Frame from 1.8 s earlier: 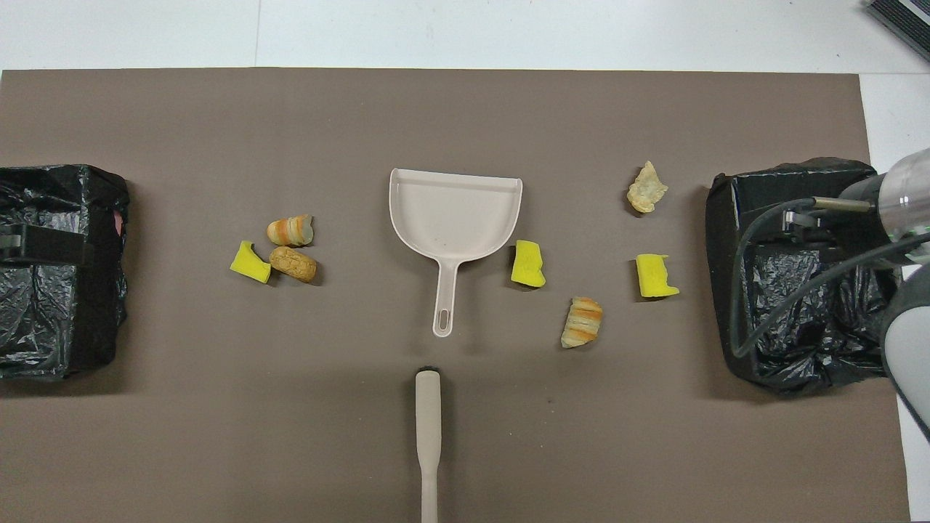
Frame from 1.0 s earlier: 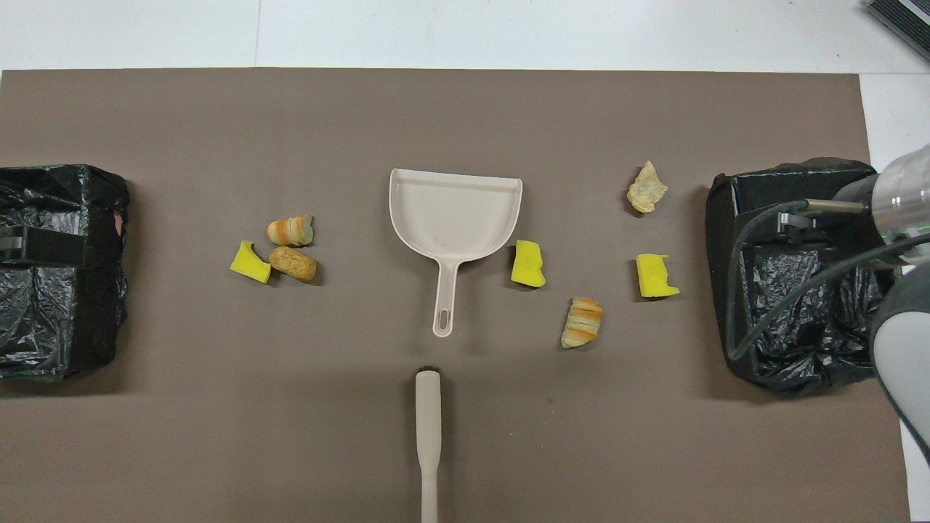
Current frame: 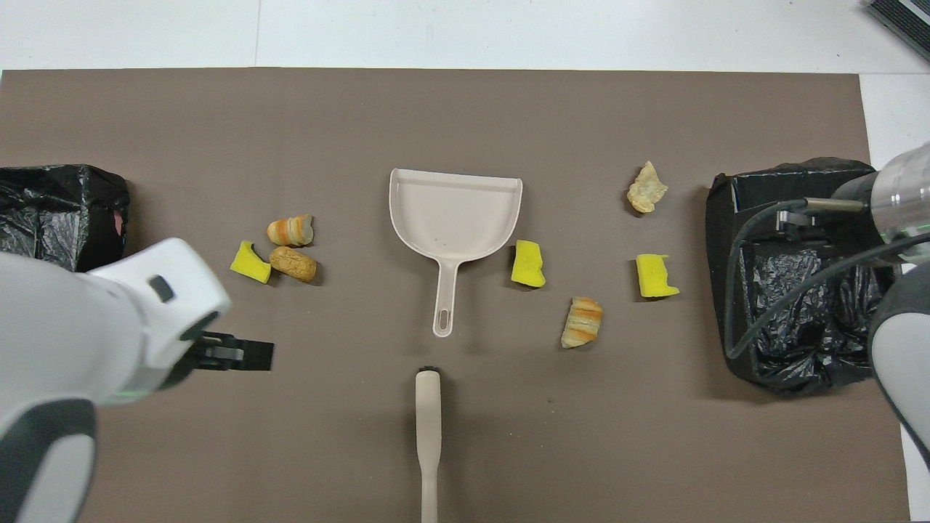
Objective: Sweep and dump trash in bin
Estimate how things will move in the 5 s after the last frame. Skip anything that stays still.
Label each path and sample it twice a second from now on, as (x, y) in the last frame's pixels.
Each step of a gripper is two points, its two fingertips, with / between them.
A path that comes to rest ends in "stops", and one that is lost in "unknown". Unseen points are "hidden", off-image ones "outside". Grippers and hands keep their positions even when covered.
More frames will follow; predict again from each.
beige dustpan: (453, 230) (453, 230) (453, 230) (453, 230) (453, 230) (453, 230) (453, 230) (451, 222) (443, 207) (434, 213) (440, 239)
beige hand brush: (429, 452) (429, 452) (429, 452) (429, 452) (429, 452) (429, 452) (425, 452) (403, 453) (326, 428) (224, 356) (187, 316)
robot's left gripper: (256, 352)/(177, 345) (376, 398)/(305, 397) (369, 395)/(298, 396) (444, 471)/(382, 471) (452, 487)/(394, 486) (457, 486)/(400, 485) (439, 486)/(412, 485) (418, 491)/(403, 490) (336, 476)/(318, 477) (222, 378)/(206, 383) (179, 341)/(164, 344)
robot's right gripper: (819, 249)/(739, 239) (808, 235)/(730, 225) (670, 223)/(600, 210) (535, 226)/(476, 212) (488, 247)/(437, 234) (471, 273)/(422, 263) (464, 279)/(429, 272) (452, 277)/(435, 273) (463, 257)/(444, 262) (486, 237)/(475, 251) (503, 238)/(499, 256)

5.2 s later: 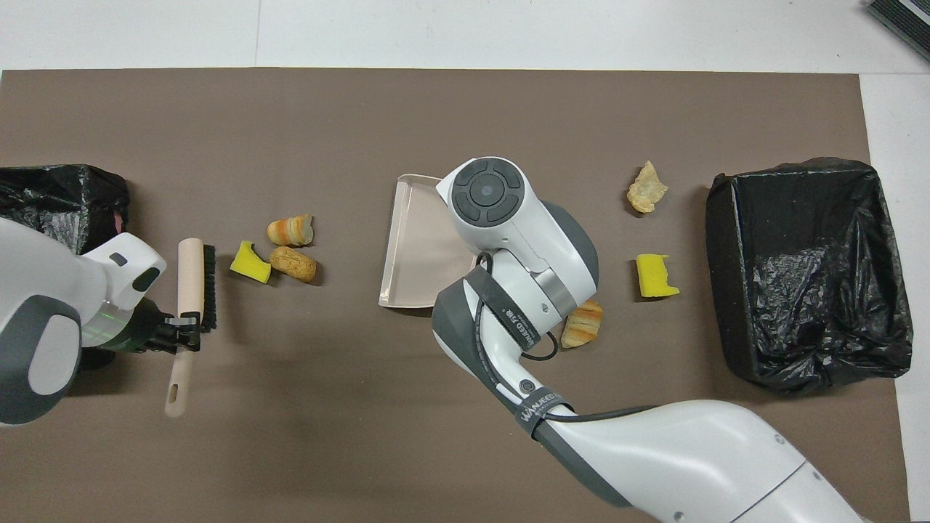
beige dustpan: (445, 247) (445, 254) (447, 256) (450, 256) (449, 252) (452, 246) (452, 245) (458, 247) (459, 247) (468, 242) (509, 212)
beige hand brush: (190, 317) (244, 304) (325, 300) (363, 302) (346, 279) (267, 239) (259, 233) (328, 258) (391, 292) (386, 292) (275, 269)
yellow sponge piece: (250, 263) (273, 260) (347, 249) (387, 248) (419, 245) (427, 238) (427, 238) (433, 241) (457, 240) (476, 236) (522, 206)
striped croissant piece: (291, 230) (296, 225) (313, 209) (315, 206) (315, 206) (315, 206) (315, 206) (358, 226) (423, 254) (449, 257) (486, 225)
brown nugget: (294, 263) (307, 263) (367, 262) (406, 274) (425, 290) (430, 286) (430, 286) (437, 289) (443, 291) (453, 288) (490, 260)
robot's left gripper: (195, 343)/(180, 346) (252, 328)/(237, 329) (334, 323)/(320, 326) (386, 331)/(372, 332) (362, 311)/(347, 312) (267, 266)/(252, 267) (290, 268)/(275, 268) (368, 304)/(354, 303) (416, 326)/(402, 325) (389, 322)/(374, 322) (254, 294)/(237, 296)
robot's right gripper: (504, 242)/(501, 259) (502, 246)/(501, 264) (504, 246)/(503, 264) (507, 245)/(506, 263) (507, 240)/(507, 258) (510, 235)/(510, 252) (515, 235)/(515, 252) (516, 232)/(518, 250) (517, 232)/(518, 250) (530, 226)/(530, 244) (568, 200)/(567, 219)

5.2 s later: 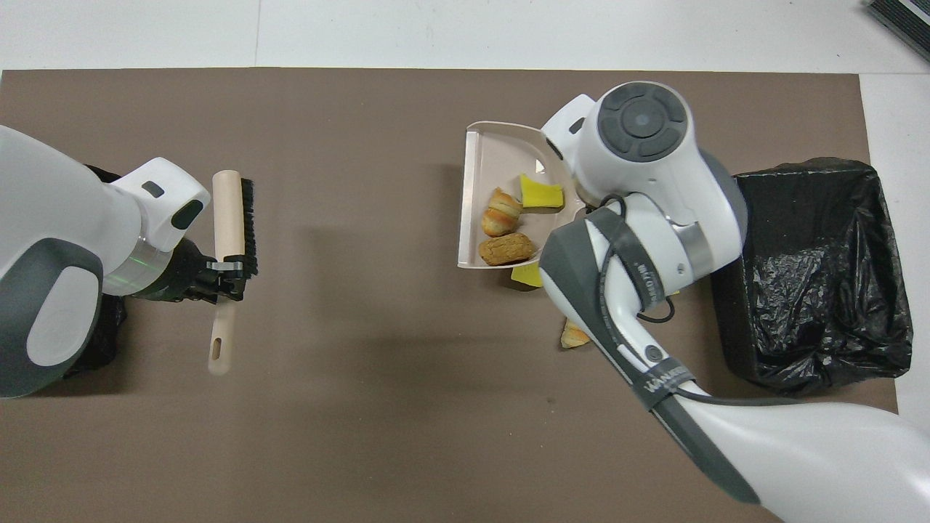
beige dustpan: (526, 199) (648, 182) (775, 222) (840, 269) (847, 280) (845, 282) (851, 277) (860, 269) (868, 260) (864, 246) (793, 210)
beige hand brush: (230, 260) (288, 300) (382, 363) (405, 394) (402, 399) stops
yellow sponge piece: (541, 193) (662, 181) (788, 221) (856, 266) (866, 272) (838, 277) (831, 282) hidden hidden hidden hidden
striped croissant piece: (501, 212) (617, 197) (743, 237) (809, 284) (816, 295) (793, 297) (779, 289) hidden hidden hidden (767, 275)
brown nugget: (506, 248) (620, 238) (749, 280) (818, 326) (823, 334) (784, 339) (786, 339) (795, 331) hidden (796, 331) hidden
robot's left gripper: (236, 292)/(218, 295) (295, 325)/(278, 328) (415, 399)/(399, 401) (414, 422)/(399, 423) (411, 425)/(396, 425) (418, 425)/(386, 426) (407, 392)/(351, 402) (326, 337)/(272, 348) (255, 322)/(201, 329) (148, 309)/(89, 312) (68, 275)/outside
robot's right gripper: (602, 189)/(601, 209) (730, 181)/(727, 201) (877, 229)/(875, 251) outside outside outside outside outside outside outside (821, 207)/(805, 227)

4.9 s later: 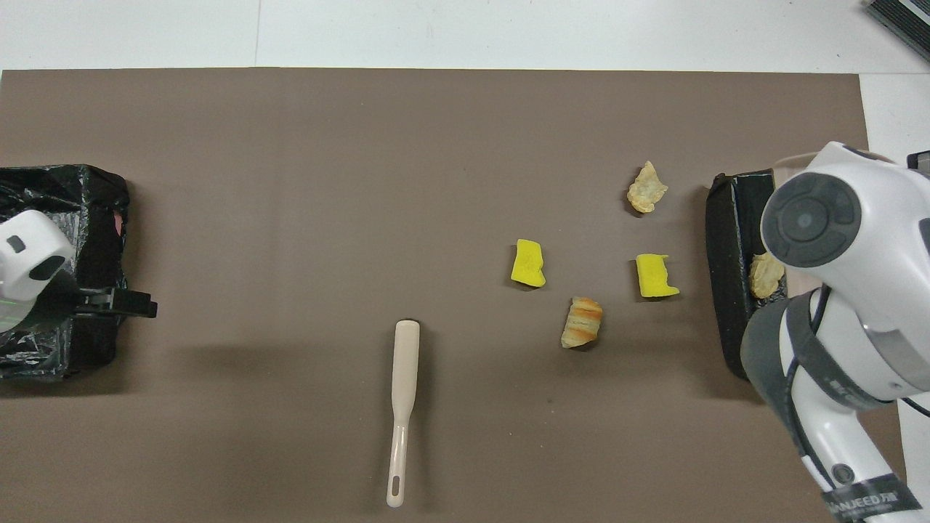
beige dustpan: (843, 232) (650, 146) (631, 138) (435, 157) (396, 191) (400, 214) stops
robot's left gripper: (81, 287)/(10, 285) (60, 258)/outside (76, 252)/outside (79, 248)/outside (80, 245)/outside (84, 239)/outside (85, 237)/(0, 230) (106, 207)/(23, 202) (223, 178)/(150, 176) (360, 190)/(297, 196) (419, 242)/(362, 247)
robot's right gripper: (871, 201)/(860, 224) (673, 196)/(653, 207) (535, 190)/(515, 192) (436, 218)/(418, 216) (407, 263)/(389, 262) (419, 263)/(398, 264) (415, 253)/(379, 254) (441, 349)/(381, 351) (434, 421)/(379, 420) (423, 452)/(376, 452) (411, 453)/(389, 453)

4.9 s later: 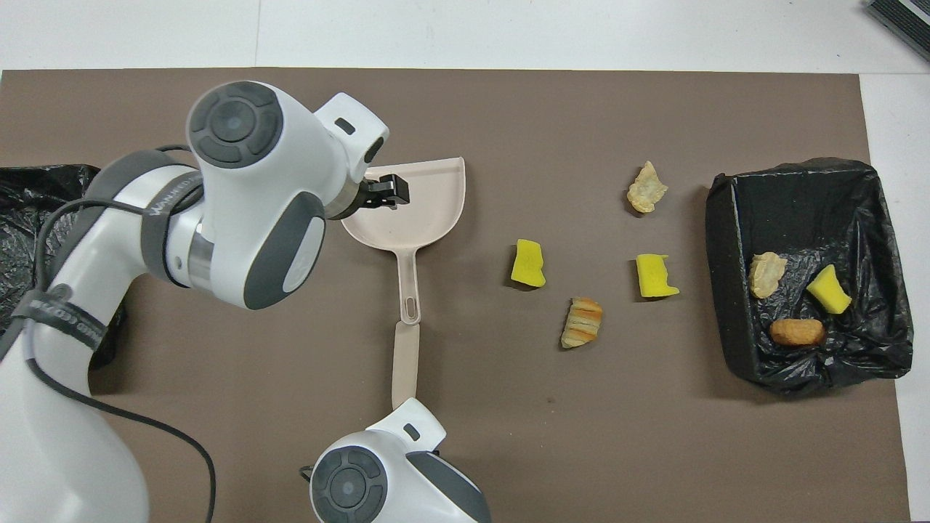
beige dustpan: (401, 218) (401, 218) (401, 218) (401, 218) (401, 218) (400, 215) (392, 193) (366, 196) (361, 253) (391, 290) (397, 295)
beige hand brush: (403, 404) (401, 404) (413, 410) (472, 427) (513, 429) (575, 424) (642, 381) (666, 363) (675, 336) (613, 323) (598, 293)
yellow sponge piece: (527, 263) (527, 263) (527, 263) (527, 263) (527, 263) (527, 263) (527, 263) (527, 263) (527, 263) (525, 263) (507, 261)
yellow sponge piece: (655, 276) (655, 276) (655, 276) (655, 276) (655, 276) (655, 276) (655, 276) (655, 276) (647, 275) (584, 268) (559, 257)
striped croissant piece: (581, 323) (581, 323) (581, 323) (581, 323) (581, 323) (581, 323) (581, 323) (581, 323) (581, 322) (576, 322) (556, 332)
robot's left gripper: (416, 234)/(359, 239) (427, 277)/(371, 279) (430, 281)/(375, 285) (430, 283)/(376, 287) (429, 285)/(383, 289) (407, 276)/(389, 277) (360, 268)/(341, 262) (285, 291)/(270, 276) (298, 321)/(290, 304) (316, 331)/(309, 313) (321, 336)/(315, 318)
robot's right gripper: (413, 453)/(386, 453) (407, 454)/(392, 453) (428, 475)/(412, 471) (481, 486)/(466, 479) (542, 495)/(527, 487) (607, 458)/(591, 450) (656, 424)/(639, 419) (688, 398)/(671, 395) (681, 375)/(665, 375) (612, 373)/(597, 373) (606, 332)/(589, 332)

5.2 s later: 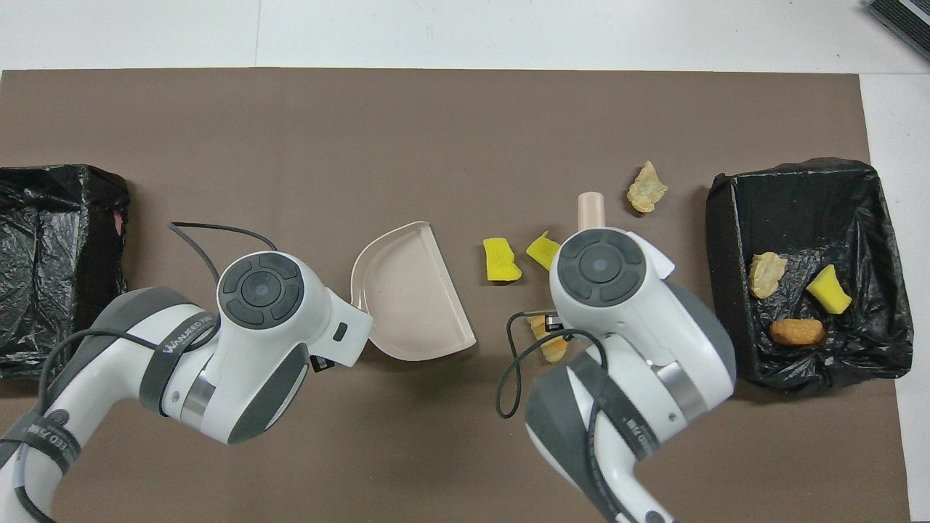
beige hand brush: (593, 283) (635, 236) (670, 201) (632, 212) (586, 224) (590, 232) (604, 252) (544, 278) (468, 305) (461, 321) (493, 333)
yellow sponge piece: (501, 260) (501, 260) (501, 260) (501, 260) (501, 260) (501, 260) (500, 261) (479, 273) (421, 307) (403, 320) (405, 323)
yellow sponge piece: (551, 254) (551, 254) (551, 254) (551, 254) (549, 255) (545, 257) (542, 259) (514, 276) (456, 308) hidden (464, 333)
pale pastry scrap: (647, 189) hidden (647, 189) hidden (570, 222) (552, 224) (547, 226) (507, 238) (429, 261) (401, 272) (398, 279)
robot's right gripper: (623, 306)/(606, 306) (689, 245)/(673, 248) (686, 236)/(670, 239) (624, 254)/(609, 257) (584, 269)/(569, 272) (609, 276)/(592, 279) (634, 296)/(619, 298) (563, 312)/(549, 315) (478, 351)/(464, 356) (480, 373)/(464, 377) (544, 401)/(528, 404)

